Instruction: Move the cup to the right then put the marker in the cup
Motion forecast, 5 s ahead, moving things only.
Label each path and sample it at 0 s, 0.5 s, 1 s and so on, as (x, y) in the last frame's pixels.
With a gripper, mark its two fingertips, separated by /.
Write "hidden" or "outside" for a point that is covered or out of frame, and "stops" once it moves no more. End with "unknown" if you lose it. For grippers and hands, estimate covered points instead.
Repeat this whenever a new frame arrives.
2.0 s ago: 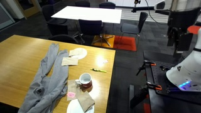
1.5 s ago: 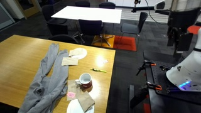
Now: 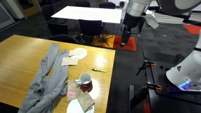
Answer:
gripper: (122, 38)/(121, 46) (109, 39)/(108, 47) (100, 44)/(99, 52) (93, 50)/(91, 58) (89, 56)/(85, 64) (89, 57)/(86, 65) (89, 57)/(86, 65) (89, 59)/(86, 67) (91, 61)/(88, 70) (92, 65)/(89, 73) (90, 68)/(87, 76)

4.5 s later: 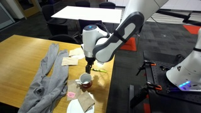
red and white mug: (85, 81) (85, 81) (85, 81) (85, 81) (85, 81) (84, 81) (84, 79) (83, 72) (83, 64) (86, 58) (89, 55)
gripper: (92, 64)/(89, 73) (90, 68)/(87, 76) (89, 69)/(86, 77) (88, 70)/(85, 79) (86, 74)/(85, 78) (85, 76)/(85, 76) (86, 74)/(85, 75) (85, 68)/(85, 69) (85, 61)/(85, 61) (88, 55)/(88, 55) (92, 51)/(91, 52)

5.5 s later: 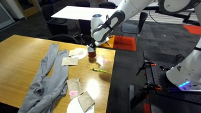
gripper: (95, 49)/(94, 50) (97, 49)/(97, 50) (98, 50)/(97, 50) (98, 49)/(95, 50) (99, 47)/(92, 49) (99, 44)/(92, 47) (97, 46)/(91, 51) (96, 52)/(92, 59) (98, 56)/(95, 63) (99, 57)/(98, 65) (99, 61)/(98, 69)

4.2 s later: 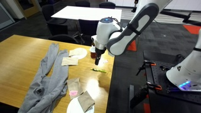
yellow marker: (99, 70) (99, 70) (99, 70) (99, 70) (99, 70) (99, 70) (98, 70) (98, 70) (97, 67) (94, 62) (92, 60)
gripper: (99, 56)/(96, 64) (99, 59)/(98, 67) (99, 62)/(98, 69) (97, 62)/(96, 70) (96, 64)/(95, 71) (96, 65)/(95, 72) (96, 66)/(96, 71) (96, 69)/(96, 70) (94, 67)/(93, 68) (90, 62)/(90, 63) (87, 58)/(87, 59)

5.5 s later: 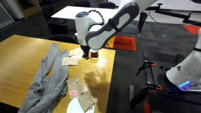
yellow marker: (91, 58) (90, 56) (88, 53) (87, 50) (86, 48) hidden hidden hidden (96, 39) (96, 41) (96, 44)
gripper: (87, 57)/(87, 59) (87, 54)/(86, 55) (86, 51)/(85, 52) (84, 47)/(83, 47) (84, 43)/(82, 43) (87, 39)/(85, 39) (92, 36)/(90, 36) (96, 35)/(94, 35) (97, 37)/(96, 36) (97, 38)/(95, 38) (96, 41)/(94, 41)

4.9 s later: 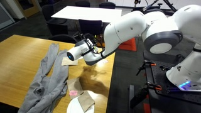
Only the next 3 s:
yellow marker: (95, 44) (96, 47) (95, 49) stops
gripper: (96, 41)/(94, 41) (96, 43)/(94, 43) (98, 44)/(92, 43) (98, 42)/(90, 41) (95, 36)/(87, 37) (94, 32)/(85, 35) (98, 29)/(89, 34)

